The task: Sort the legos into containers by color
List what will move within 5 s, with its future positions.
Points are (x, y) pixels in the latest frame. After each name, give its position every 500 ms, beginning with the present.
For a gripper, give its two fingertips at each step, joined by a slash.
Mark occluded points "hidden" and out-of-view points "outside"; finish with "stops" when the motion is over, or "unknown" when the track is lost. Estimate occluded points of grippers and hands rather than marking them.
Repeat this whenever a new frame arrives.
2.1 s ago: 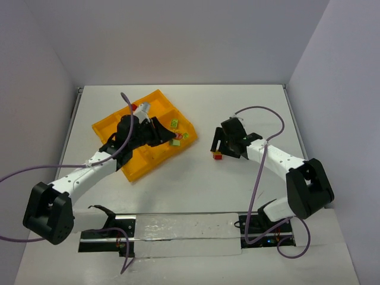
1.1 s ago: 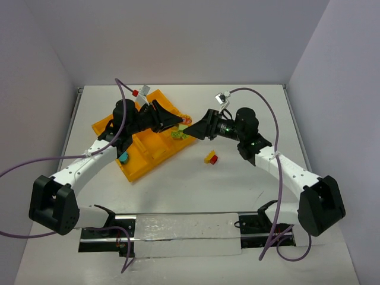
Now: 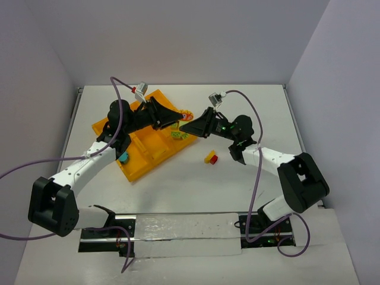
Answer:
orange patterned lego: (186, 116) (185, 115) (183, 116) (167, 103) (144, 112) (145, 135) (148, 141) (154, 147) stops
light green lego: (183, 124) (183, 124) (180, 129) (184, 133) (180, 121) (168, 128) stops
robot's left gripper: (180, 118)/(182, 115) (180, 117)/(181, 114) (178, 117)/(180, 114) (161, 105)/(165, 102) (136, 116)/(142, 112) (140, 135)/(146, 132) (139, 141)/(154, 134) (140, 122)/(157, 114) (141, 117)/(158, 110) stops
robot's right gripper: (180, 127)/(179, 128) (180, 127)/(179, 128) (176, 133)/(177, 134) (181, 137)/(185, 138) (178, 125)/(184, 126) (167, 119)/(181, 120) (196, 134)/(210, 135) (214, 153)/(229, 153) (202, 160)/(219, 155) (197, 164)/(212, 158) (200, 161)/(210, 159)

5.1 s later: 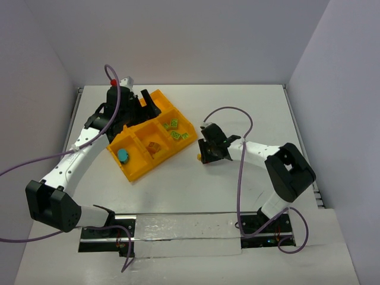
yellow lego: (202, 157) (198, 153) (192, 146) (191, 144) (190, 144) (190, 143) (183, 136) (165, 126) (152, 128) (156, 138) (156, 138)
red lego: (206, 160) hidden hidden hidden hidden hidden hidden (196, 149) (196, 148) (194, 145) hidden
robot's left gripper: (142, 118)/(160, 111) (161, 121)/(176, 117) (181, 139)/(192, 136) (188, 146)/(197, 141) (192, 145)/(197, 142) (192, 143)/(196, 141) (187, 135)/(190, 132) (160, 126)/(166, 123) (145, 131)/(152, 129) (140, 135)/(158, 130) (112, 109)/(132, 98)
robot's right gripper: (202, 161)/(209, 159) (197, 156)/(204, 153) (192, 151)/(198, 148) (193, 149)/(200, 146) (194, 147)/(200, 144) (194, 147)/(200, 143) (193, 151)/(199, 147) (196, 149)/(202, 146) (196, 150)/(202, 147) (189, 142)/(195, 139) (156, 111)/(163, 108)

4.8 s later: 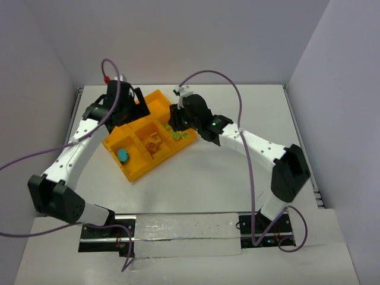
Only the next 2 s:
robot's left gripper: (130, 119)/(148, 112) (104, 108)/(123, 97) (103, 112)/(123, 101) (102, 112)/(122, 101) (99, 106)/(119, 96)
robot's right gripper: (169, 122)/(176, 120) (148, 106)/(155, 104) (151, 97)/(162, 95) (152, 100)/(169, 96) (202, 113)/(223, 112)

